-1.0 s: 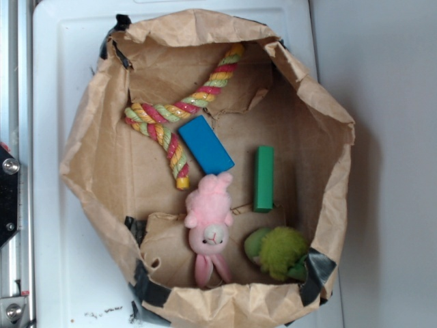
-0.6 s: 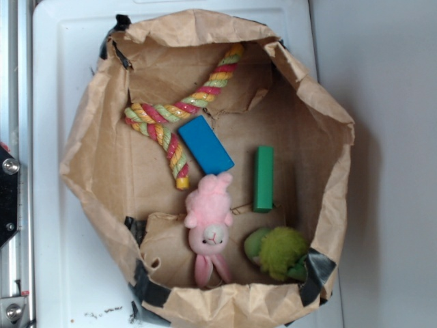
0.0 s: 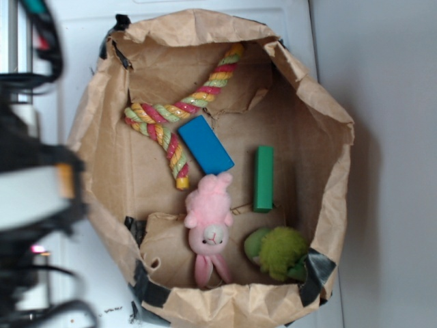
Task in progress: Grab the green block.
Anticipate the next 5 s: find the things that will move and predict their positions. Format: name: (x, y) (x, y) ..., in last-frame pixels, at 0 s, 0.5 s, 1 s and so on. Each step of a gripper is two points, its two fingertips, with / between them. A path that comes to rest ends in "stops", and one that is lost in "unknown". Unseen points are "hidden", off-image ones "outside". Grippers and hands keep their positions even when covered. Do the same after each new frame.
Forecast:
black robot gripper: outside (97, 192)/(167, 184) (196, 181)/(271, 179) (221, 170)/(296, 170) (225, 157)/(300, 157) (225, 151)/(298, 153) (225, 154)/(294, 157) (230, 163)/(294, 166) (234, 164)/(297, 167) (238, 168)/(299, 171) (234, 170)/(293, 173)

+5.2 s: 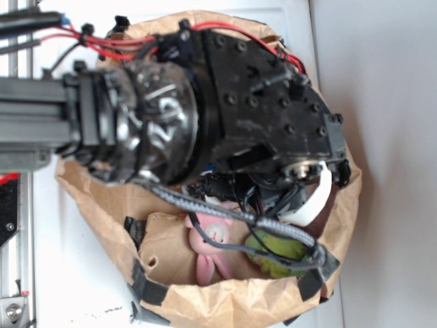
green block: (264, 178) (264, 178) (264, 178) (264, 178) (264, 178) (264, 178) (261, 177) hidden hidden hidden (250, 171)
pink plush bunny: (210, 223) (211, 223) (211, 223) (212, 220) (212, 217) (214, 212) (216, 210) (213, 218) (210, 224) stops
black robot gripper: (232, 171)/(290, 174) (232, 171)/(290, 174) (232, 171)/(290, 174) (239, 171)/(286, 174) (246, 172)/(283, 174) (253, 172)/(274, 174) (252, 172)/(271, 173) (240, 167)/(261, 168) (231, 162)/(255, 164) (232, 163)/(259, 165) (236, 165)/(265, 167)

